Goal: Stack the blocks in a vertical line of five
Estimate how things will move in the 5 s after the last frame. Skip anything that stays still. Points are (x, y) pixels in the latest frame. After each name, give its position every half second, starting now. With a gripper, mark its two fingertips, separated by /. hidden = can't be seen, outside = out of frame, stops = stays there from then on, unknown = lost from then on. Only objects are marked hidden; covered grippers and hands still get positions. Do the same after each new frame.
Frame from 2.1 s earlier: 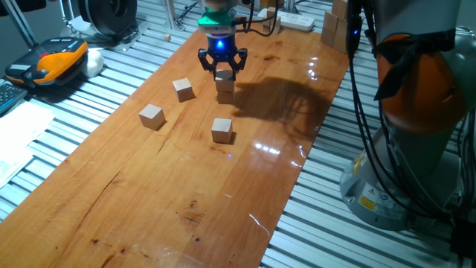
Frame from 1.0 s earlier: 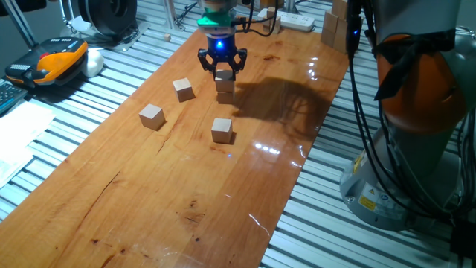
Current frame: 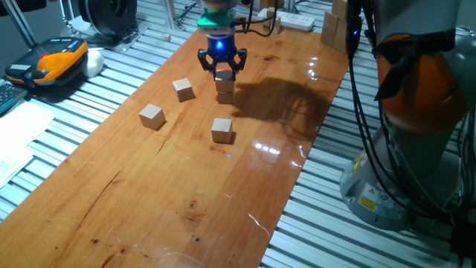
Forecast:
gripper: (217, 79)/(233, 79) (217, 79)/(233, 79) (217, 79)/(233, 79) (217, 79)/(233, 79) (217, 79)/(233, 79) (217, 79)/(233, 79) (217, 80)/(233, 80) (215, 79)/(234, 80) (212, 77)/(239, 78) (211, 72)/(239, 73) (209, 68)/(236, 67)

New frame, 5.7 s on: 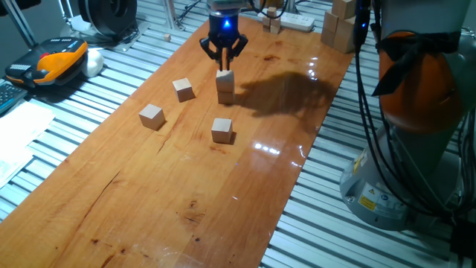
gripper: (219, 69)/(228, 68) (222, 71)/(222, 71) (220, 81)/(220, 81) (222, 96)/(222, 96) (224, 106)/(224, 106) (223, 109)/(226, 109) (214, 110)/(229, 111) (209, 108)/(236, 110) (209, 110)/(238, 112) (209, 110)/(238, 114) (208, 116)/(237, 118)

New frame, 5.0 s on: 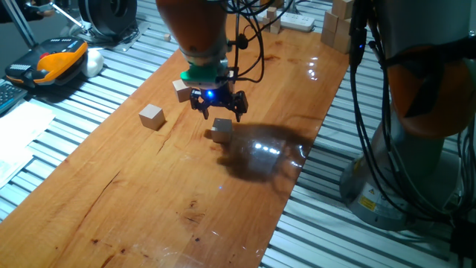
gripper: (208, 116)/(237, 118) (207, 118)/(236, 121) (207, 119)/(236, 122) (207, 120)/(236, 121) (207, 120)/(236, 121) (207, 121)/(236, 123) (207, 123)/(236, 124) (207, 123)/(236, 125) (210, 125)/(233, 126) stops

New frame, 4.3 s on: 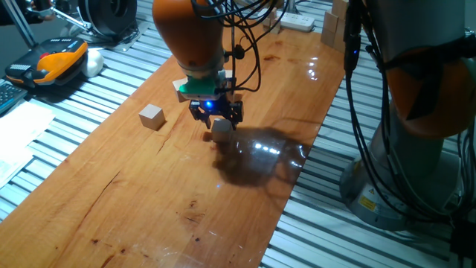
wooden cube: (222, 131) (221, 131) (221, 131) (222, 128) (223, 124) (225, 117) (225, 101) (224, 87) (225, 75) (225, 68) (225, 63)
gripper: (210, 125)/(233, 127) (210, 126)/(233, 127) (213, 127)/(230, 128) (214, 127)/(230, 128) (214, 125)/(230, 125) (216, 117)/(232, 117) (217, 101)/(233, 101) (216, 83)/(232, 82) (218, 74)/(234, 74) (218, 65)/(234, 65) (218, 60)/(234, 61)

